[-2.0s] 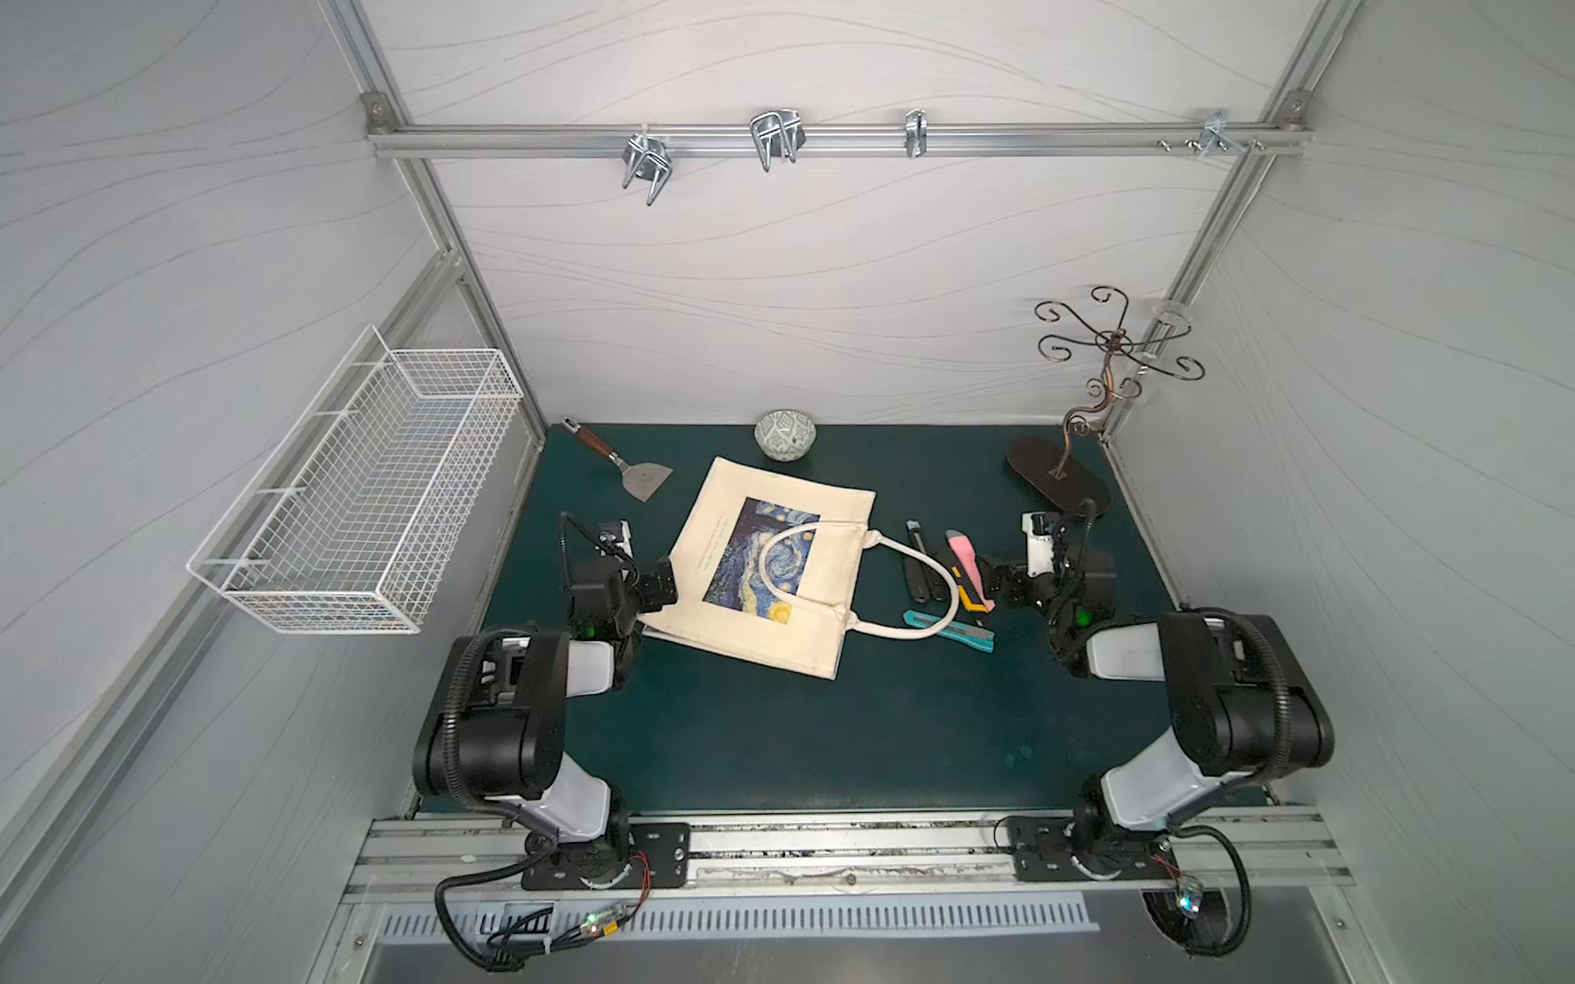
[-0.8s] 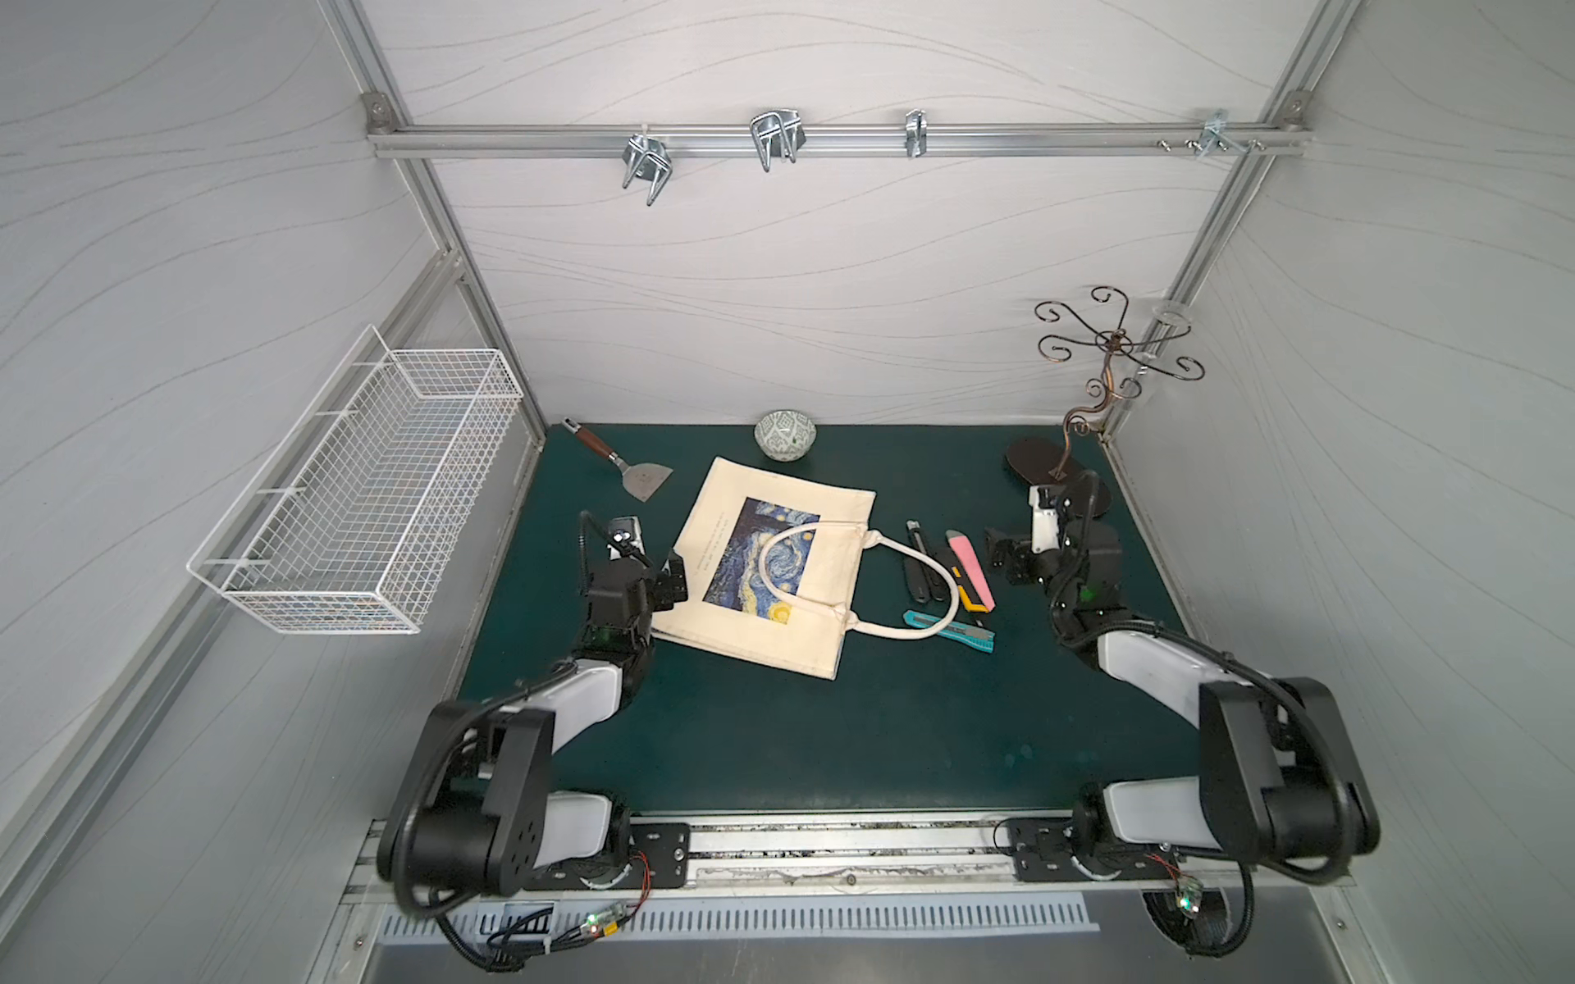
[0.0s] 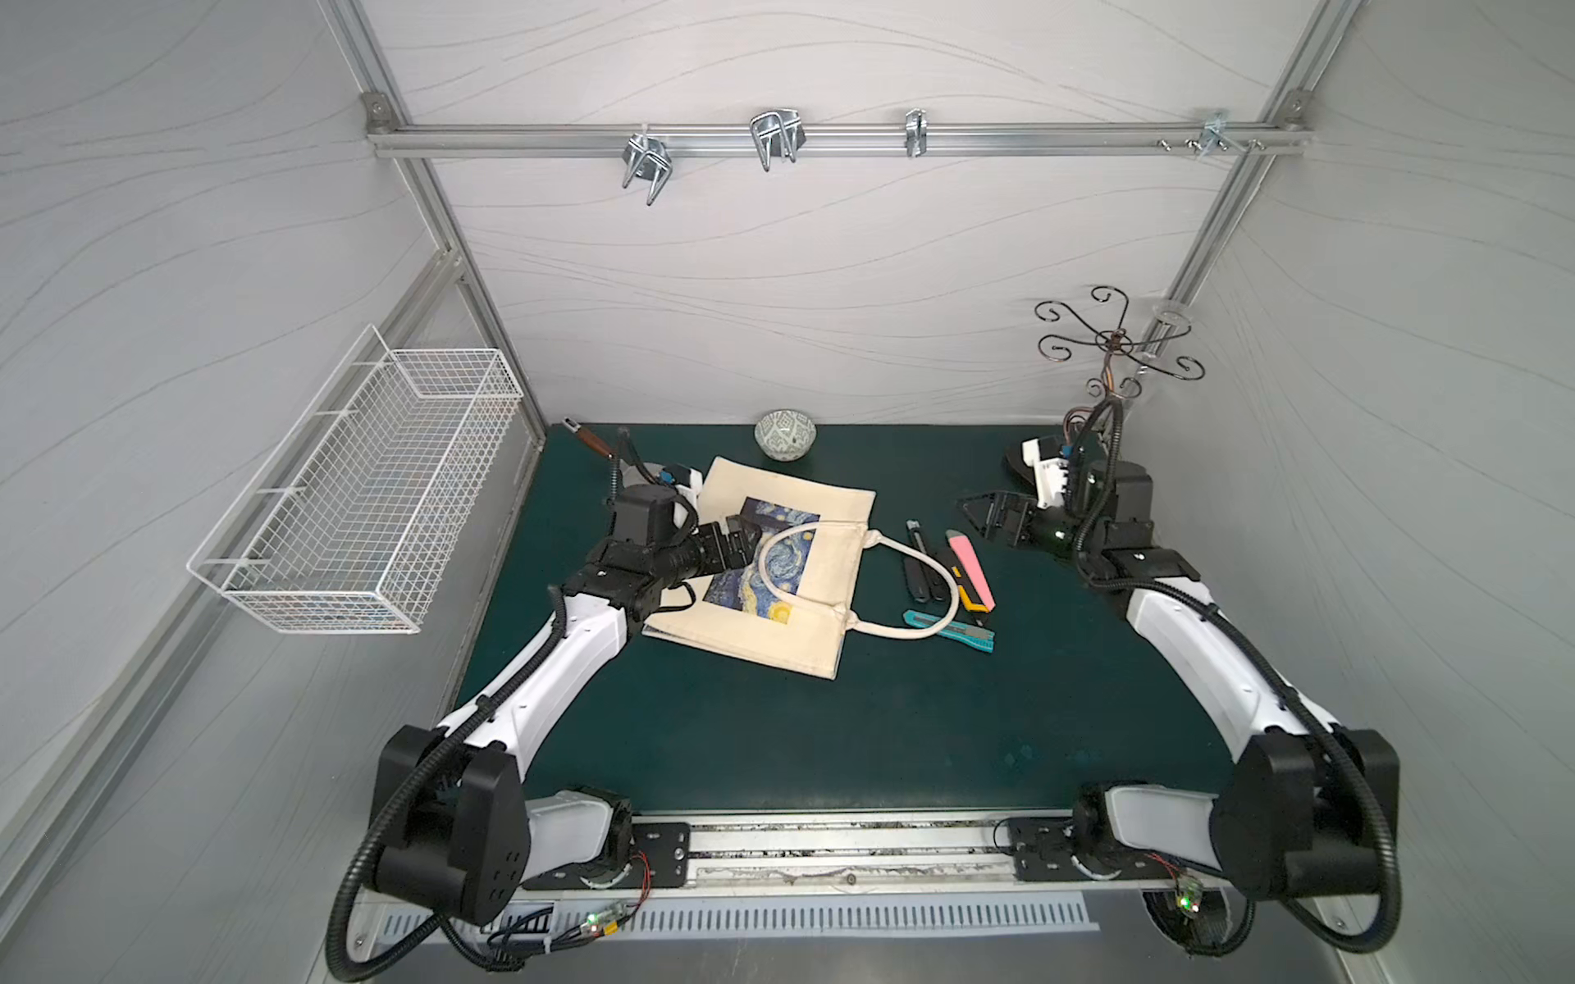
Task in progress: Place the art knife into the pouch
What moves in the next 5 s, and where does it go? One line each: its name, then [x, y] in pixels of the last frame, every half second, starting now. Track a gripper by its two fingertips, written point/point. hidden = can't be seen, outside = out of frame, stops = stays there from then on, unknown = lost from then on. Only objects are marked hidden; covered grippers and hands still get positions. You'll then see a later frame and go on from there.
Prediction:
cream tote bag with Starry Night print: [765, 568] [765, 568] [768, 568] [785, 566] [812, 556] [883, 558] [881, 563] [864, 561] [829, 566] [787, 541] [753, 544]
left gripper: [751, 561]/[743, 524] [776, 584]/[774, 553] [792, 588]/[790, 559] [811, 555]/[809, 540] [853, 447]/[853, 433] [844, 443]/[844, 428] [832, 450]/[832, 435] [822, 445]/[822, 430] [812, 448]/[812, 433] [741, 435]/[736, 423] [760, 413]/[756, 399]
right gripper: [965, 529]/[962, 499] [973, 538]/[965, 511] [961, 546]/[954, 519] [948, 557]/[942, 530] [949, 564]/[940, 534] [938, 571]/[901, 529] [967, 573]/[930, 531] [935, 561]/[898, 531] [849, 541]/[839, 514] [842, 571]/[829, 549] [778, 581]/[770, 553]

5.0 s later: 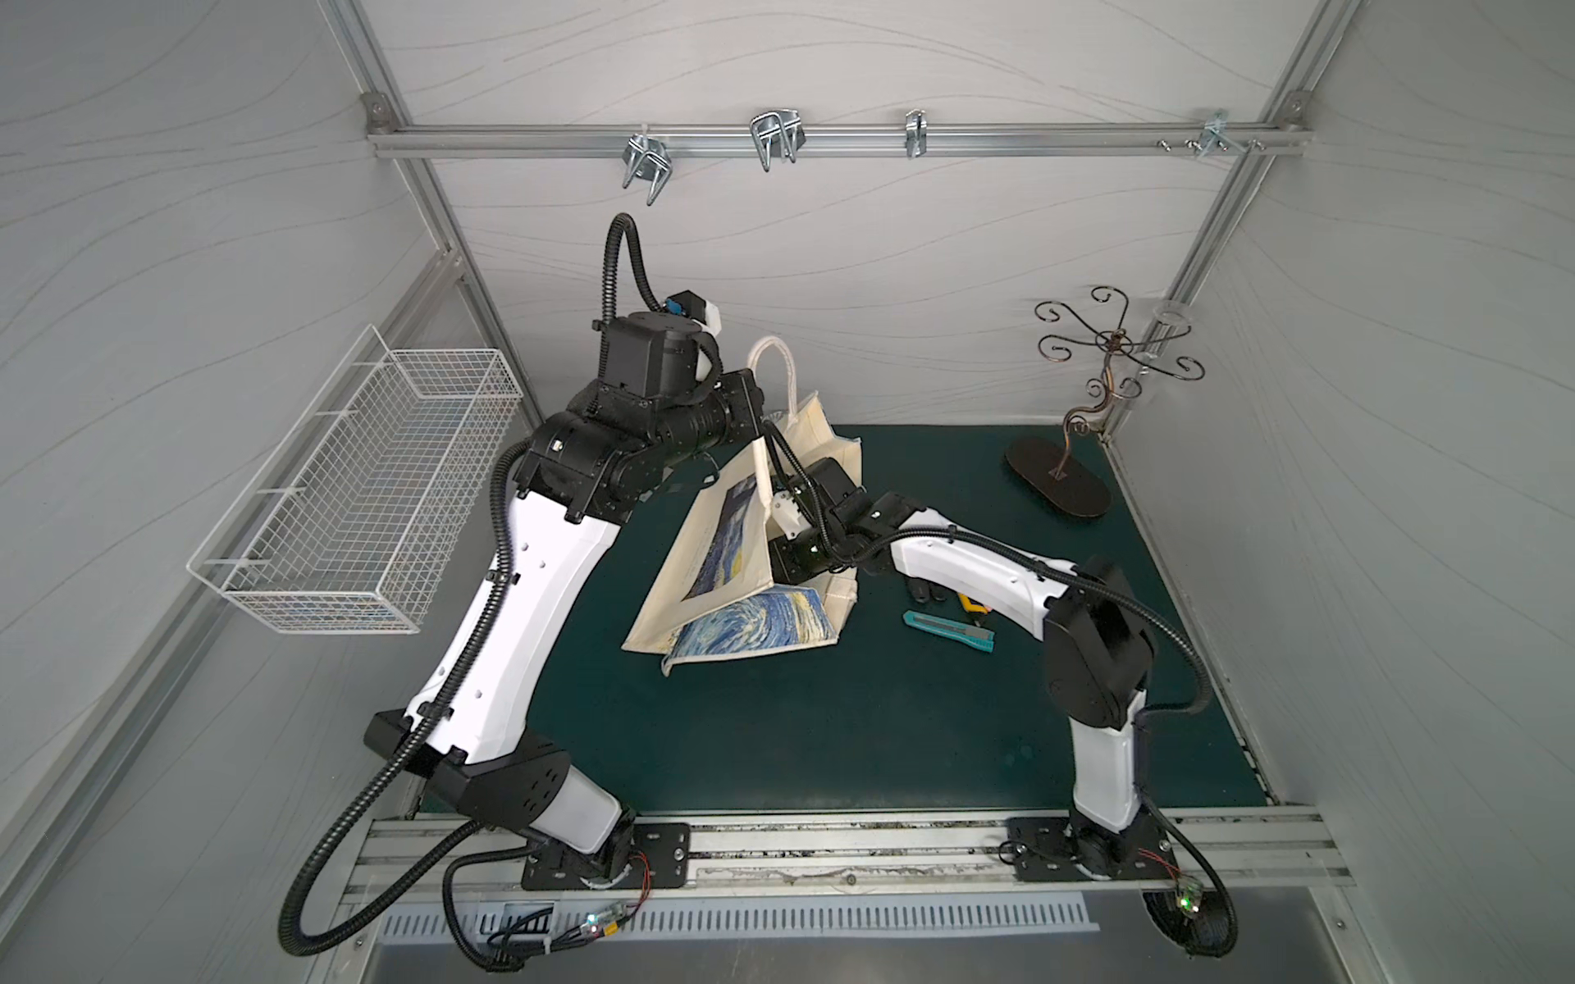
cream tote bag with Starry Night print: [753, 544] [747, 536] [768, 523] [829, 502] [834, 534] [834, 536] [825, 535] [827, 532] [832, 531] stops
left gripper: [760, 413]/[756, 399] [788, 387]/[785, 374] [763, 371]/[759, 359] [657, 369]/[652, 359] [662, 430]/[657, 421] [660, 438]/[655, 428] [617, 448]/[612, 438] [616, 456]/[611, 446] [643, 452]/[640, 442] [657, 463]/[654, 453] [663, 468]/[660, 458]
right gripper: [778, 581]/[770, 553] [778, 548]/[770, 521] [807, 530]/[798, 506] [879, 534]/[866, 517] [864, 553]/[851, 536] [819, 561]/[807, 544] [837, 553]/[825, 536] [851, 547]/[839, 530] [853, 551]/[841, 533] [862, 551]/[848, 530] [895, 530]/[884, 498]

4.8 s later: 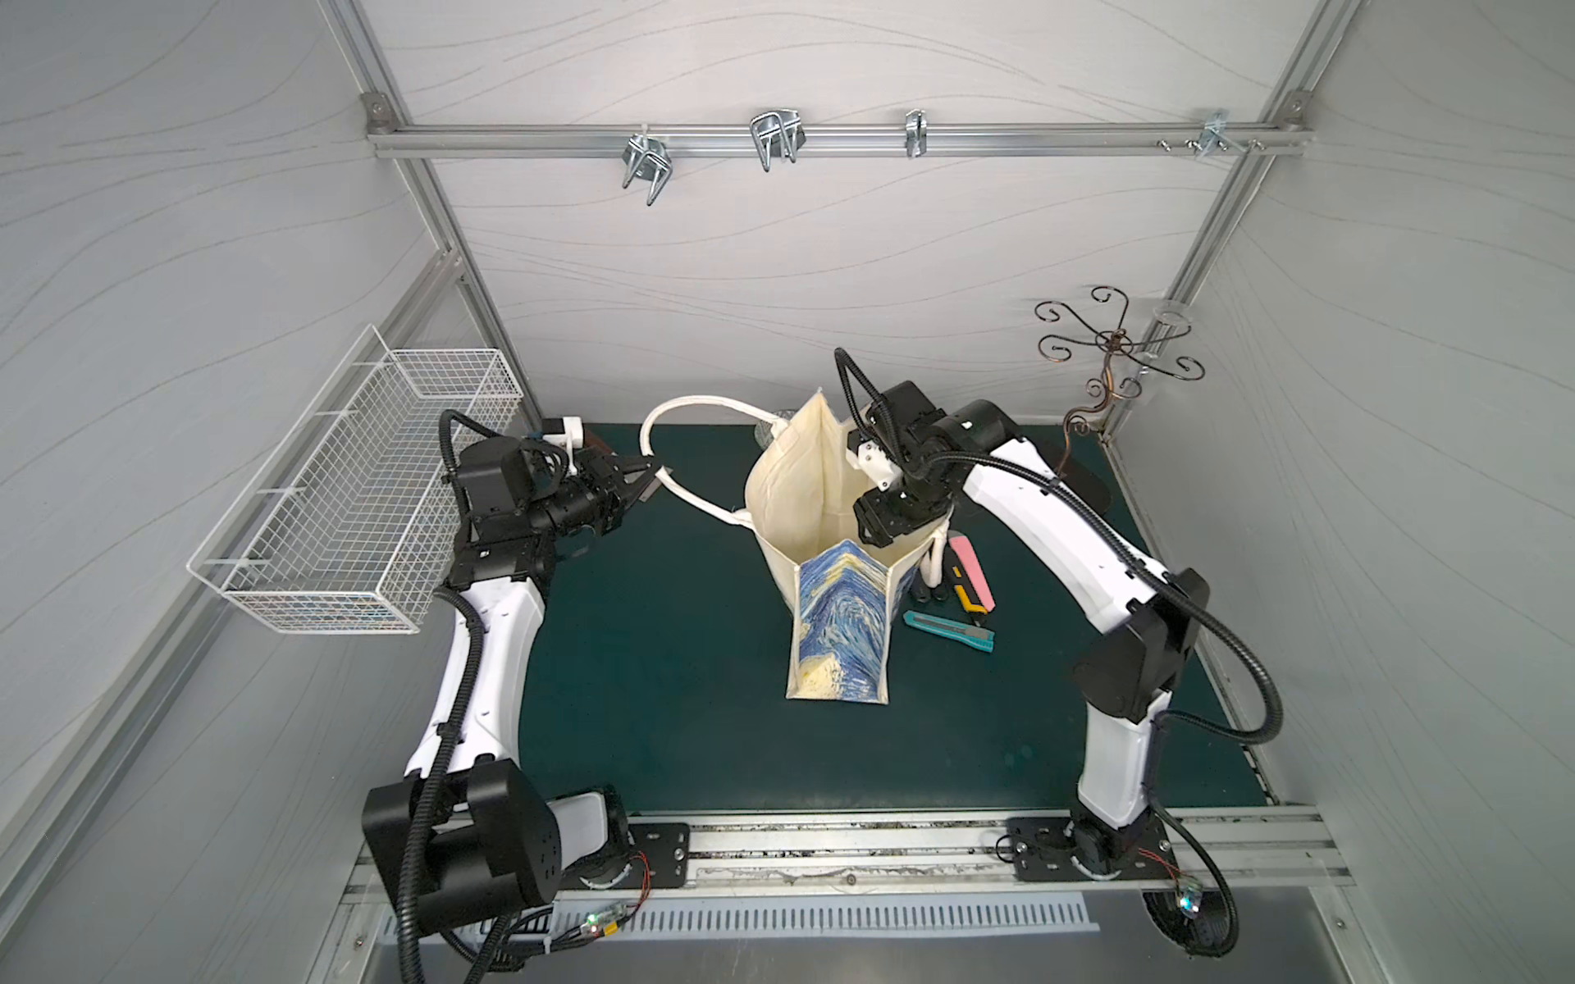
teal art knife: [950, 630] [950, 630] [950, 630] [950, 630] [950, 630] [950, 630] [950, 630] [951, 631] [959, 610] [975, 553] [992, 497]
right gripper: [869, 541]/[856, 512] [934, 513]/[925, 477] [976, 528]/[969, 493] [972, 567]/[963, 536] [952, 604]/[947, 576] [940, 628]/[943, 603] [935, 631]/[944, 610] [938, 631]/[952, 619] [949, 609]/[966, 602] [965, 556]/[980, 546] [982, 504]/[994, 489]

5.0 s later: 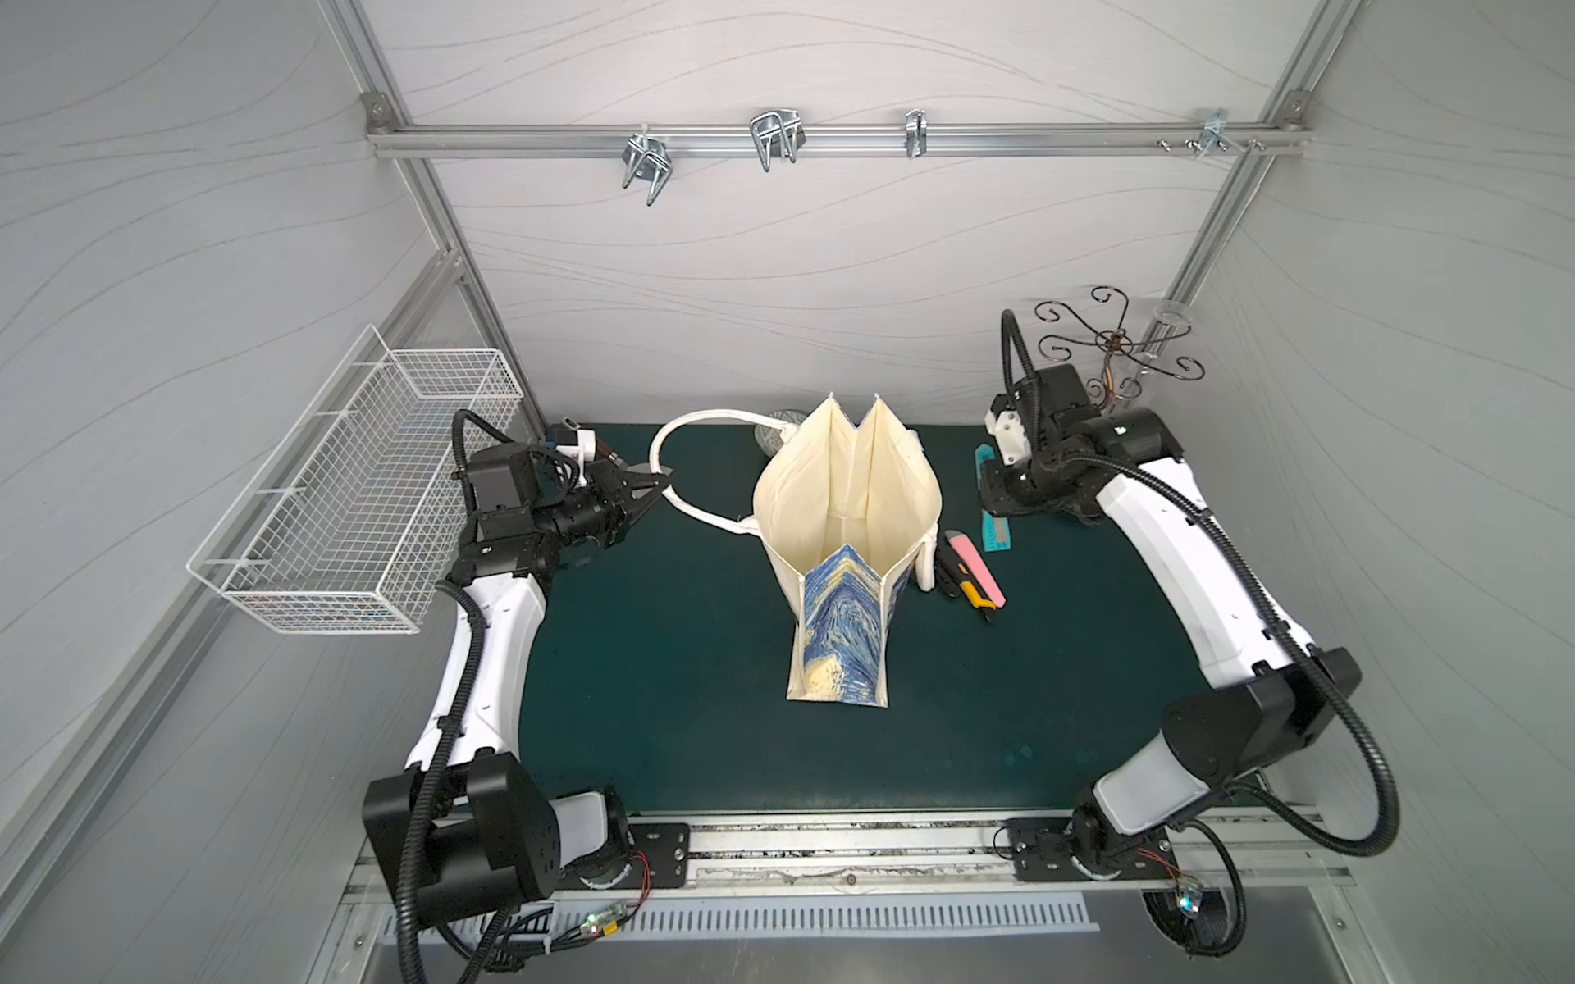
teal art knife: [992, 497] [971, 455] [899, 477] [857, 510] hidden hidden hidden hidden hidden hidden hidden
right gripper: [982, 504]/[994, 490] [963, 465]/[976, 450] [890, 485]/[904, 471] [847, 518]/[862, 503] [842, 542]/[859, 528] [838, 544]/[863, 535] [876, 508]/[878, 482] [963, 514]/[959, 482] [976, 543]/[977, 515] [969, 553]/[977, 530] [966, 560]/[981, 546]

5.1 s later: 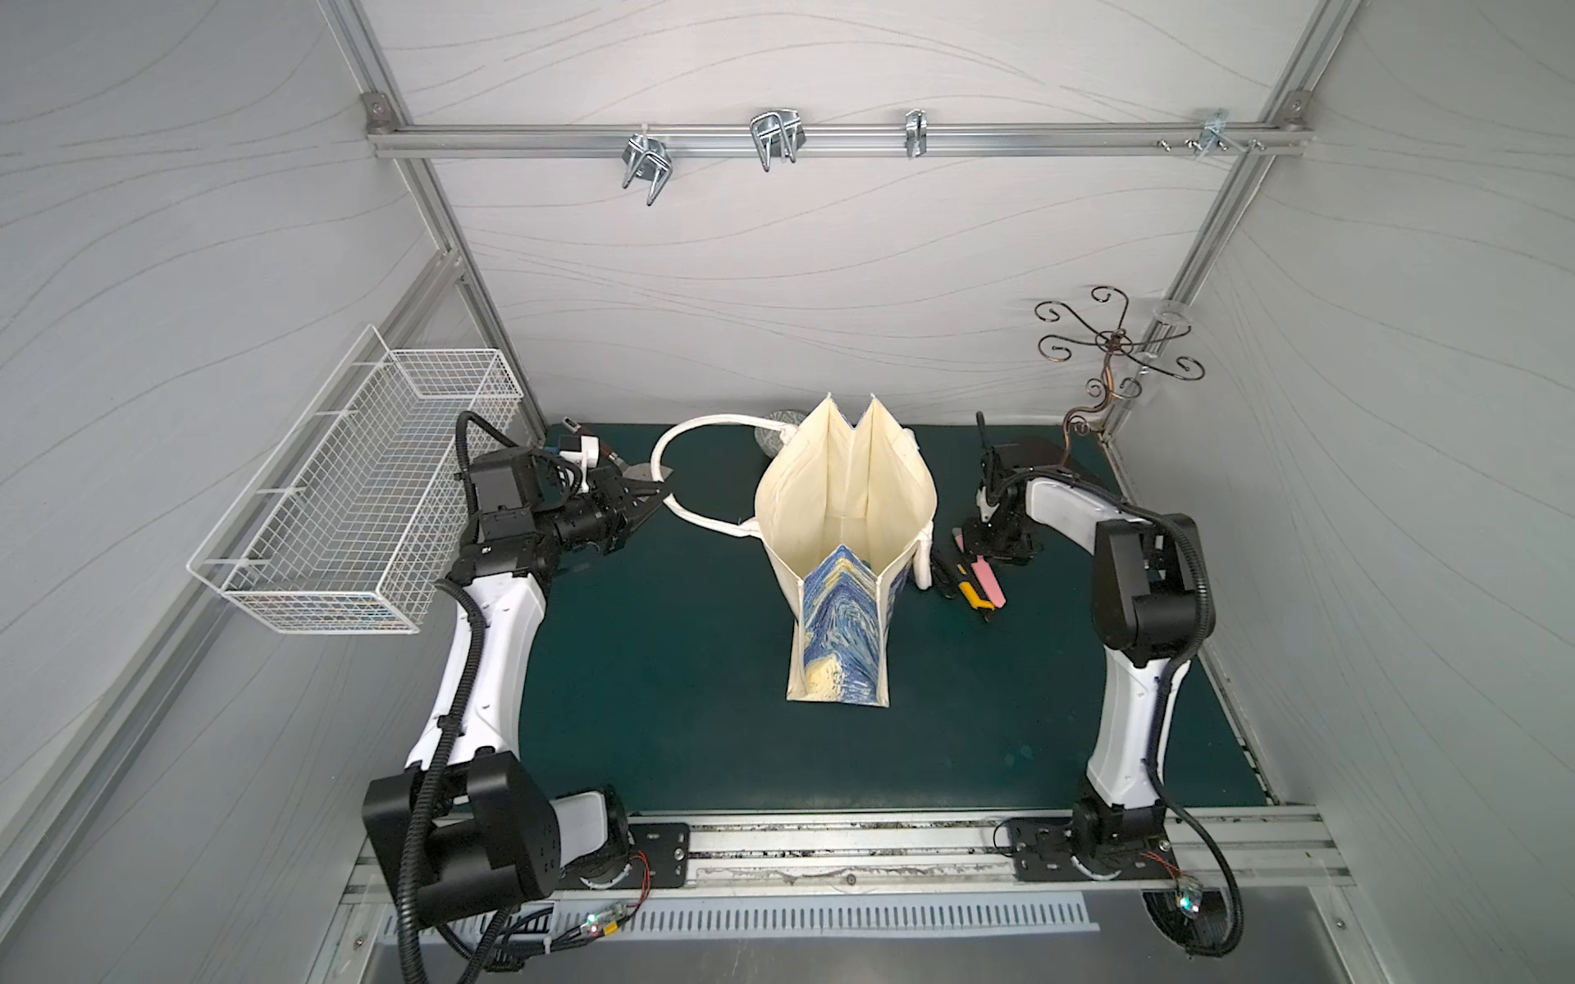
pink art knife: [979, 568] [976, 570] [973, 535] [959, 479] [916, 452] [874, 479] [860, 518] [850, 540] [832, 556] stops
right gripper: [967, 561]/[984, 551] [965, 565]/[982, 558] [965, 533]/[980, 524] [950, 477]/[965, 466] [905, 451]/[919, 440] [862, 479]/[877, 466] [846, 511]/[865, 499] [844, 515]/[867, 502] [885, 502]/[900, 480] [999, 488]/[1000, 448] [956, 551]/[964, 522]

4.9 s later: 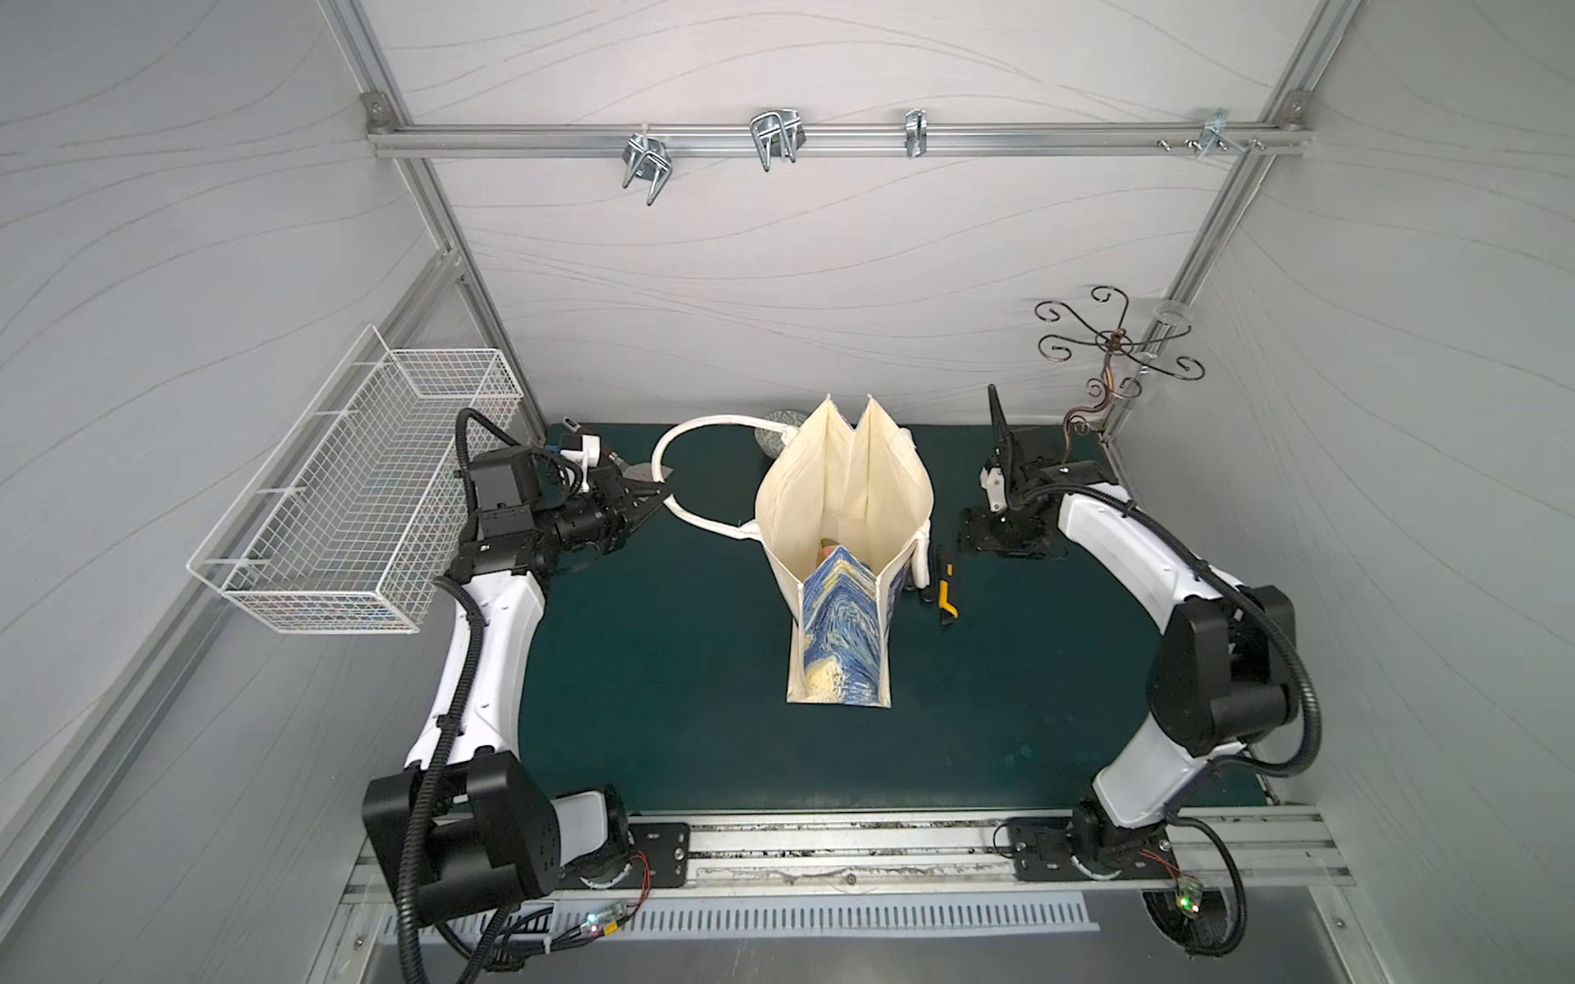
yellow and black art knife: [948, 585] [948, 583] [952, 581] [959, 583] [970, 504] [944, 452] [886, 445] [864, 486] [853, 544] [849, 563] [849, 563]
right gripper: [960, 549]/[965, 517] [940, 559]/[960, 545] [944, 567]/[962, 559] [949, 568]/[967, 563] [961, 495]/[978, 487] [934, 447]/[951, 437] [875, 440]/[892, 430] [850, 481]/[867, 469] [841, 502]/[862, 488] [907, 478]/[902, 448] [951, 485]/[945, 450]

